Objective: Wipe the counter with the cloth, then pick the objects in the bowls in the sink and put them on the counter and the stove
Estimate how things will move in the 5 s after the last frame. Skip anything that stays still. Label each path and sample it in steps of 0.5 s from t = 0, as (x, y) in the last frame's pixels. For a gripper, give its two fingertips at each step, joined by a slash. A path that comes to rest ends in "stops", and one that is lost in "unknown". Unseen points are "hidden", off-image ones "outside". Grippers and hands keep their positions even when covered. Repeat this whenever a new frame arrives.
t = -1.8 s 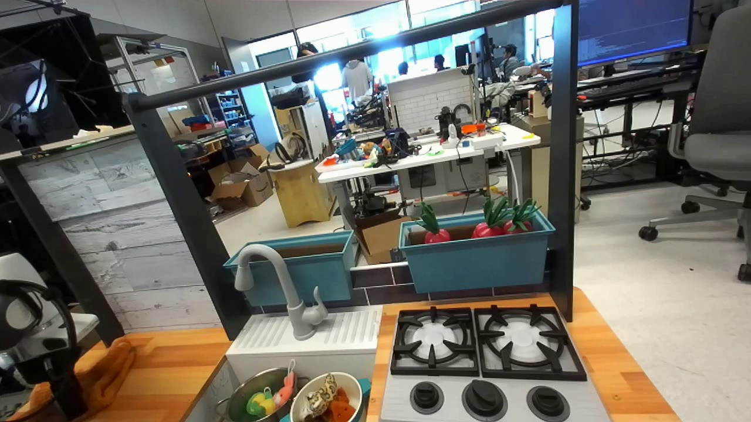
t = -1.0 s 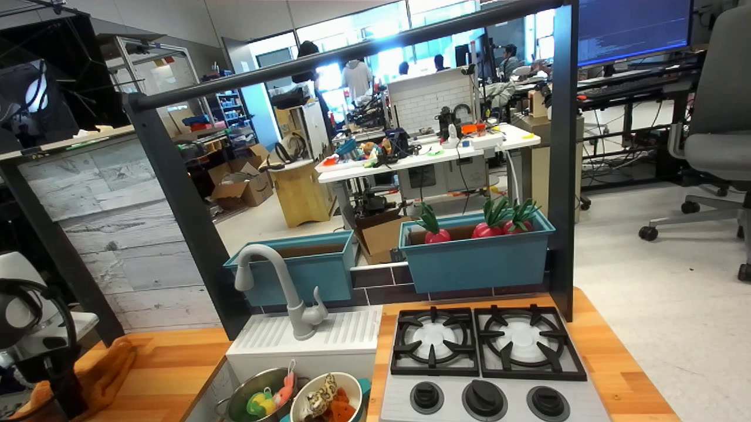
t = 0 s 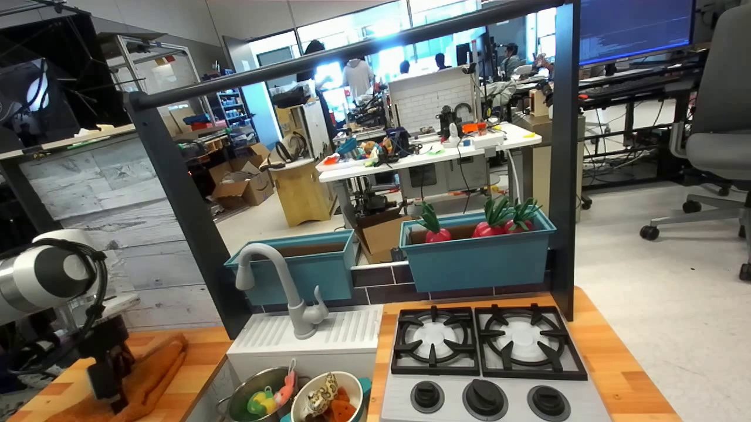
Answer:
orange cloth: (127, 382) (131, 369) (102, 369) (115, 366) (160, 362) (90, 383) (109, 387) (133, 389) (134, 389) (90, 388) (146, 378)
gripper: (121, 414)/(131, 396) (171, 385)/(177, 362) (96, 400)/(92, 376) (112, 396)/(116, 369) (164, 393)/(173, 365) (92, 420)/(96, 394) outside/(90, 400) outside/(143, 395) outside/(142, 396) outside/(91, 397) (138, 416)/(158, 379)

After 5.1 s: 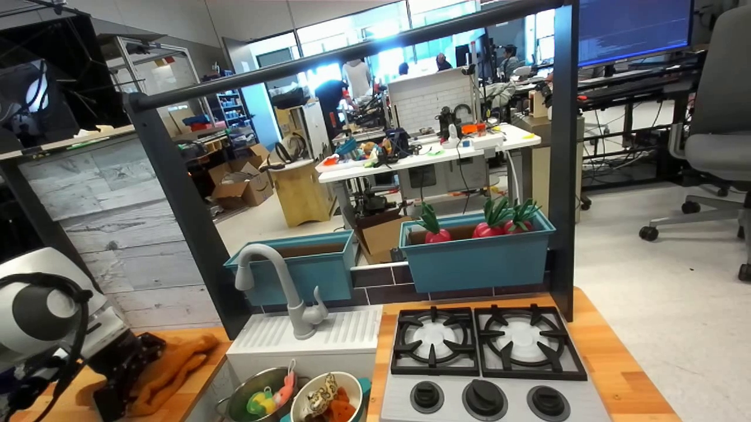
orange cloth: (155, 376) (135, 373) (120, 372) (142, 375) (129, 374) (93, 383) (131, 392) (154, 398) (124, 400) (148, 397) (159, 374)
gripper: (148, 415)/(167, 378) (148, 410)/(166, 374) (109, 410)/(125, 376) (136, 413)/(158, 375) (127, 412)/(147, 374) (72, 421)/(94, 383) outside/(139, 392) outside/(180, 406) outside/(131, 406) outside/(164, 405) (140, 418)/(166, 375)

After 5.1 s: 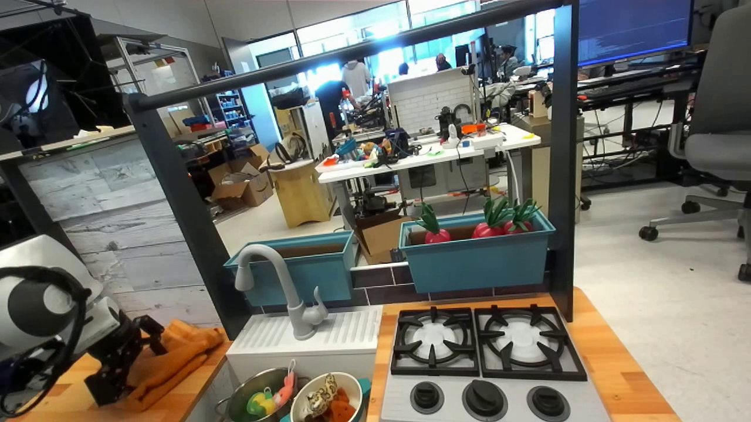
gripper: (140, 397)/(163, 357) (80, 379)/(110, 350) (17, 347)/(48, 327) outside/(12, 336) outside outside (58, 362)/(37, 374) outside/(99, 414) outside (193, 386)/(178, 374) (224, 366)/(205, 355)

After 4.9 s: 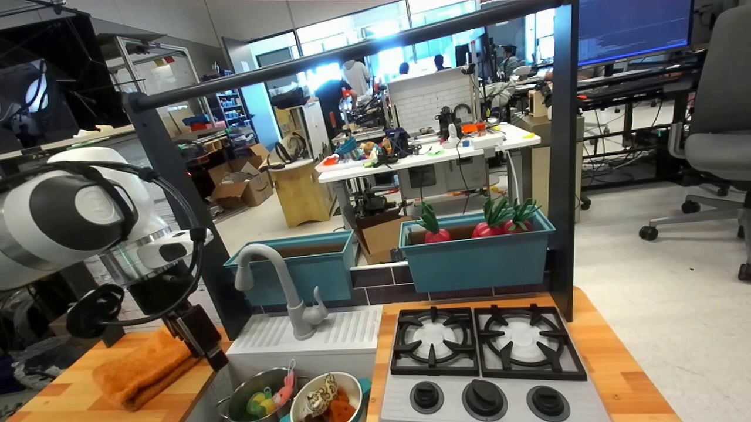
gripper: (221, 367)/(202, 356) (277, 364)/(257, 359) (283, 384)/(264, 383) (292, 393)/(270, 393) (281, 409)/(265, 409) (278, 394)/(260, 395) (270, 376)/(248, 377) (273, 395)/(252, 397) (274, 397)/(253, 400) (275, 399)/(258, 401) (269, 403)/(266, 404)

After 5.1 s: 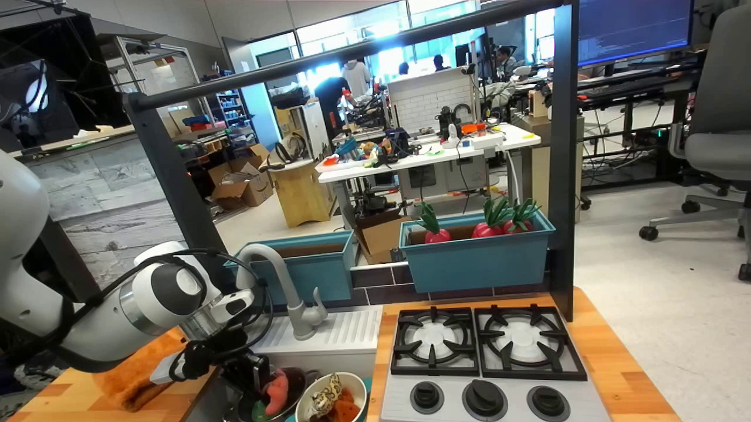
green and yellow plush toy: (261, 406) (248, 396) (268, 350) (317, 308) (378, 297) (404, 299) (420, 307) (425, 317) stops
pink plush bunny: (276, 392) (265, 382) (284, 339) (333, 303) (395, 295) (421, 299) (446, 309) (465, 324) stops
gripper: (269, 403)/(268, 403) (259, 393)/(258, 393) (241, 339)/(240, 339) (331, 310)/(330, 310) (391, 279)/(390, 278) (411, 298)/(411, 297) (428, 306)/(424, 299) (423, 323)/(413, 305) (361, 350)/(342, 330) (353, 356)/(327, 342) (347, 344)/(309, 345)

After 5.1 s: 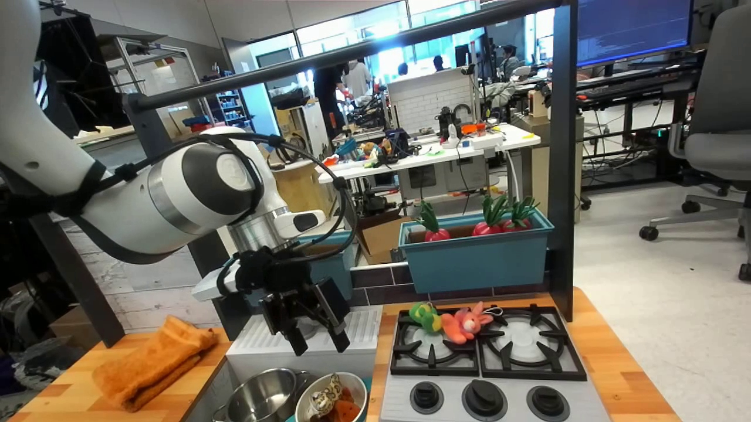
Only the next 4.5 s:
spotted plush toy: (326, 396) (326, 396) (326, 396) (328, 400) (329, 394) (275, 372) (183, 348) (123, 357) (98, 379) (79, 403)
gripper: (343, 348)/(305, 352) (339, 345)/(304, 349) (351, 376)/(314, 375) (343, 405)/(320, 402) (327, 397)/(326, 397) (278, 381)/(277, 381) (174, 343)/(173, 343) (110, 368)/(109, 368) (109, 349)/(100, 350) (148, 340)/(122, 341)

